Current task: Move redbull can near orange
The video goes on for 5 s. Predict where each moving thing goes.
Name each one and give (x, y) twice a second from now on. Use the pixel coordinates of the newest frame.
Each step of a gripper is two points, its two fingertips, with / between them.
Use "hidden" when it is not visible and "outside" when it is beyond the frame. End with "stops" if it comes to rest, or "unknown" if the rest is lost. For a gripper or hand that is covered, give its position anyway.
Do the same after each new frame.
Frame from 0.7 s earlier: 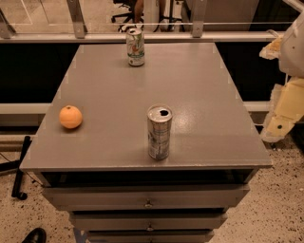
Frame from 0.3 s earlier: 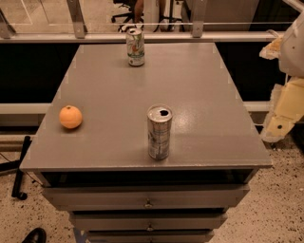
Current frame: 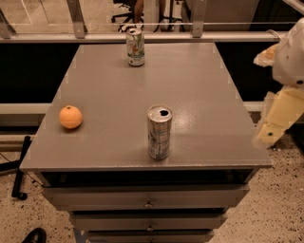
silver Red Bull can: (160, 132) (160, 132) (160, 132) (160, 132) (160, 132) (162, 120) (165, 108) (156, 98) (126, 91) (100, 86) (95, 88)
robot gripper with yellow fingers: (257, 145)/(255, 62) (224, 159)/(228, 83) (194, 163)/(203, 93) (169, 157)/(179, 100) (148, 142)/(157, 108) (151, 129)/(161, 98) (153, 115)/(165, 88) (145, 104)/(157, 78) (114, 97)/(127, 72) (88, 92)/(100, 67) (82, 94)/(92, 69)

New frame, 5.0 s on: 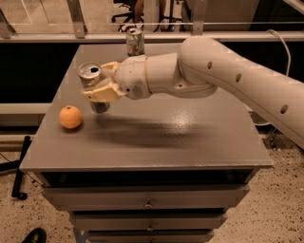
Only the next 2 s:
silver Red Bull can: (95, 88) (89, 92) (90, 97) (93, 101) (94, 101)
robot gripper with yellow fingers: (82, 94)/(92, 69) (76, 98)/(86, 73) (77, 103)/(86, 79) (82, 113)/(92, 82) (87, 131)/(100, 76)

